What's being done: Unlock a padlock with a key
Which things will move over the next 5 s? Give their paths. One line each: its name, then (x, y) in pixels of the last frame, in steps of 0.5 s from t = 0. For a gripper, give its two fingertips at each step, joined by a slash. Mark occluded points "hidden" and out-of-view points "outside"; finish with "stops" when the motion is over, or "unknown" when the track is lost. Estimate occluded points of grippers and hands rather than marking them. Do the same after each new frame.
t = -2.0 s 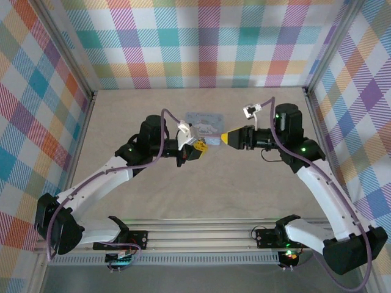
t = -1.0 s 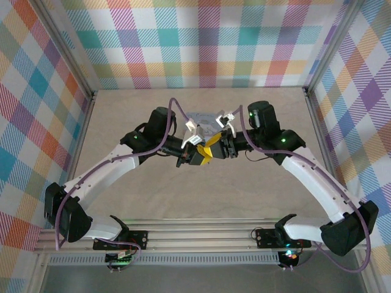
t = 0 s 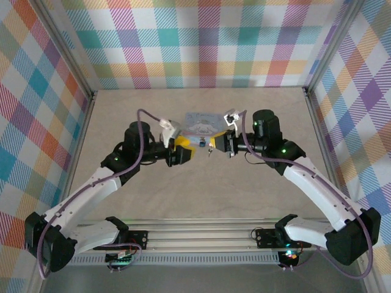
small silver keys on ring: (210, 150) (205, 133) (204, 132) (205, 132) (204, 135) (200, 142) (195, 149) (187, 157) (181, 164) stops
robot's left gripper: (189, 141)/(194, 149) (193, 131)/(195, 134) (199, 127)/(200, 128) (203, 130)/(204, 132) (204, 132)/(204, 132) (202, 134)/(202, 134) (190, 150)/(190, 150) (179, 162)/(179, 162) (177, 165)/(177, 165) stops
robot's right gripper: (212, 135)/(212, 135) (207, 124)/(207, 124) (206, 122)/(206, 122) (206, 121)/(206, 121) (206, 121)/(206, 121) (205, 123)/(209, 122) (212, 129)/(220, 129) (196, 142)/(207, 141) (197, 142)/(207, 141) (198, 140)/(207, 139) (200, 138)/(205, 138)

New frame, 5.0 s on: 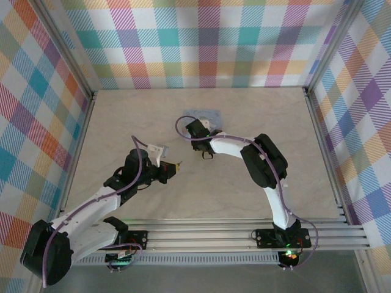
translucent blue plastic box: (202, 126) (204, 129) (205, 137) (208, 140) (210, 143) (209, 143) (206, 143) (206, 143) (206, 142) stops
small silver keys on ring: (180, 164) (180, 166) (188, 170) (194, 163) (199, 159) (202, 158) (204, 157) (200, 159) (186, 167) (184, 168) (182, 169)
robot's left gripper: (176, 165)/(176, 165) (175, 167)/(175, 167) (186, 171)/(186, 171) (191, 164)/(191, 164) (196, 159)/(196, 159) (201, 159)/(201, 159) (203, 158)/(203, 158) (197, 162)/(197, 162) (183, 168)/(183, 168) (182, 169)/(182, 169) (180, 170)/(180, 170)
robot's right gripper: (200, 138)/(205, 138) (203, 141)/(207, 141) (206, 149)/(209, 148) (210, 149)/(213, 150) (211, 150)/(214, 151) (210, 150)/(213, 151) (209, 147)/(209, 147) (211, 147)/(211, 148) (203, 161)/(209, 162) (212, 152)/(218, 152) (202, 154)/(214, 154)

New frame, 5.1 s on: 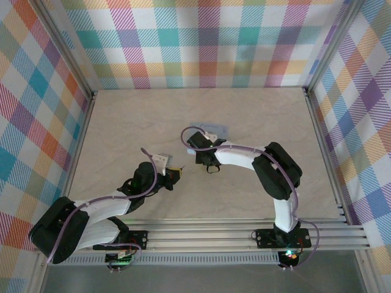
translucent blue plastic box: (208, 140) (208, 138) (207, 137) (205, 141) (209, 142) (216, 143) stops
small silver keys on ring: (182, 169) (181, 171) (181, 171) (185, 170) (192, 167) (200, 163) (203, 162) (205, 162) (207, 161) stops
robot's left gripper: (180, 170)/(180, 170) (178, 172)/(178, 172) (178, 173)/(178, 173) (181, 172)/(181, 172) (192, 166)/(192, 166) (200, 162)/(200, 162) (202, 162)/(202, 162) (204, 162)/(204, 162) (205, 162)/(205, 162) stops
robot's right gripper: (202, 154)/(213, 155) (203, 152)/(212, 153) (204, 150)/(209, 151) (201, 153)/(206, 153) (206, 153)/(210, 154) (210, 152)/(214, 154) stops

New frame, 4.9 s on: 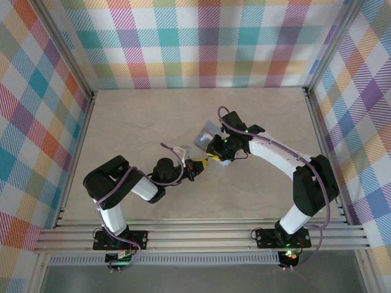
small blue padlock: (210, 156) (211, 156) (211, 156) (211, 156) (211, 162) (210, 167) stops
small silver keys on ring: (208, 160) (208, 160) (208, 159) (209, 159) (210, 165) (209, 171) stops
robot's left gripper: (206, 160)/(206, 160) (207, 161)/(207, 161) (206, 159)/(206, 159) (209, 158)/(209, 158) (208, 163)/(208, 163) (208, 172)/(208, 172) stops
robot's right gripper: (208, 151)/(212, 153) (209, 151)/(212, 153) (209, 151)/(212, 153) (209, 151)/(212, 153) (208, 156)/(212, 158) (209, 164)/(213, 166) (208, 163)/(215, 167) (211, 161)/(218, 166) (210, 157)/(216, 163) stops

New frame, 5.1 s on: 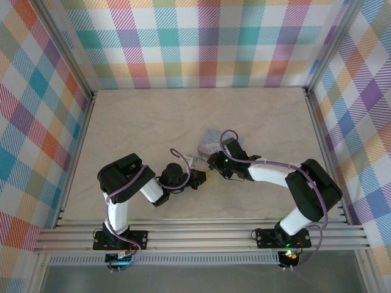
robot's left gripper: (208, 172)/(208, 172) (209, 172)/(209, 172) (207, 171)/(209, 171) (202, 167)/(206, 169) (205, 170)/(208, 171) (207, 169)/(209, 170) (208, 169)/(208, 169) (209, 169)/(209, 169) (210, 168)/(210, 168) (211, 170)/(211, 170) (213, 174)/(213, 174)

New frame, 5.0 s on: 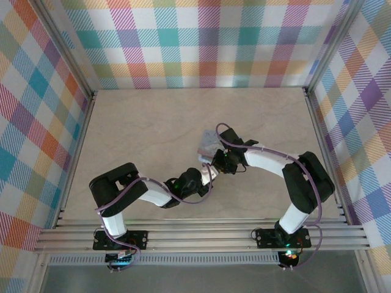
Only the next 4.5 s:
translucent blue plastic box: (218, 148) (219, 148) (221, 148) (221, 148) (220, 148) (221, 148) (232, 147) (234, 146) stops
small blue padlock: hidden hidden (216, 167) (216, 167) (217, 168) (218, 168) (231, 165) (235, 163) stops
small silver keys on ring: (216, 172) (215, 171) (214, 171) (215, 172) (215, 172) (217, 173) (227, 172) (230, 167) stops
robot's left gripper: (213, 174)/(213, 174) (211, 172)/(211, 172) (212, 171)/(212, 171) (211, 173)/(211, 173) (212, 173)/(212, 173) (210, 171)/(214, 175) (208, 171)/(213, 175) (207, 173)/(212, 177) (206, 173)/(211, 177) (204, 172)/(208, 176)
robot's right gripper: (213, 164)/(216, 166) (210, 165)/(217, 169) (215, 167)/(223, 172) (213, 163)/(220, 167) (214, 165)/(216, 167) (218, 166)/(218, 167) (233, 165)/(234, 165) (235, 160)/(236, 160) (234, 157)/(235, 157) (234, 156)/(234, 157)

